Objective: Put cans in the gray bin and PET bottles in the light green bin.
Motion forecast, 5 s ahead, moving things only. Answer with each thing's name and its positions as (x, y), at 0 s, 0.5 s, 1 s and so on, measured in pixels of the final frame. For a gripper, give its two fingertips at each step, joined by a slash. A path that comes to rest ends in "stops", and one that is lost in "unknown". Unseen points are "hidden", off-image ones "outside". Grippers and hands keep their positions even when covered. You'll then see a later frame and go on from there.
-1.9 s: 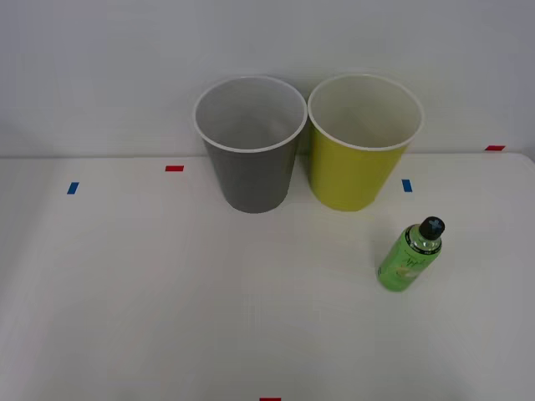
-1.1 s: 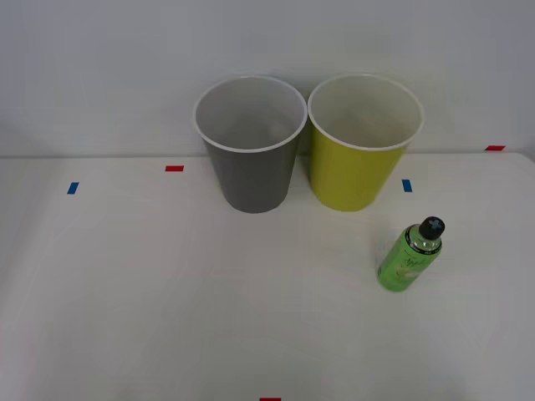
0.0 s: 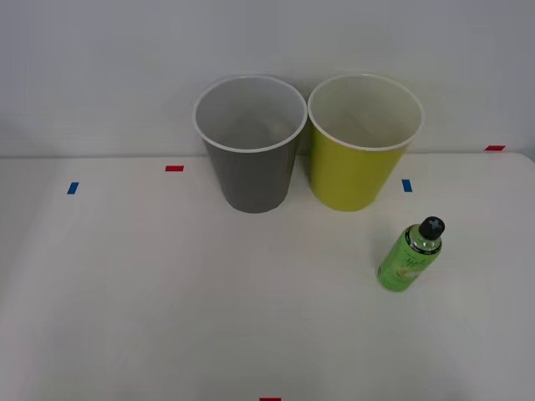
robot's right gripper: outside outside outside outside outside (428, 381)/(495, 366) (413, 337)/(477, 326) (401, 302)/(462, 293) (389, 272)/(447, 263) (386, 257)/(443, 247) (386, 246)/(442, 236)

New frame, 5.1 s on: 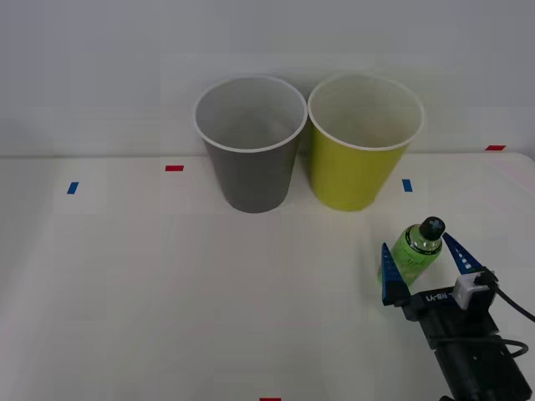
green PET bottle with black cap: (410, 256) (414, 257) (418, 255) (430, 234) (441, 212) (434, 191) (444, 100) (457, 28) (452, 9) (414, 19) (400, 24)
robot's right gripper: (386, 245)/(442, 235) (400, 239)/(425, 234) (408, 237)/(416, 235) (422, 216)/(430, 215) (433, 191)/(443, 191) (425, 170)/(434, 171) (432, 92)/(441, 94) outside outside outside outside

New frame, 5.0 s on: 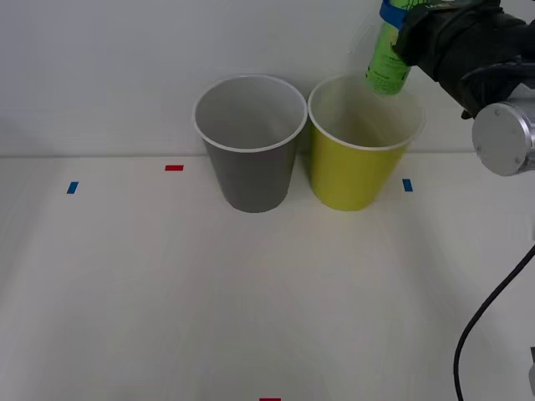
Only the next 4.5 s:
green PET bottle with black cap: (400, 24) (397, 32) (357, 161) (348, 151) (341, 143) stops
robot's right gripper: outside outside (363, 18)/(432, 8) (411, 97)/(480, 92) (428, 163)/(493, 164) (431, 173)/(494, 180) (442, 235)/(505, 240) (457, 307)/(529, 313) (449, 356)/(523, 364) (451, 363)/(526, 371)

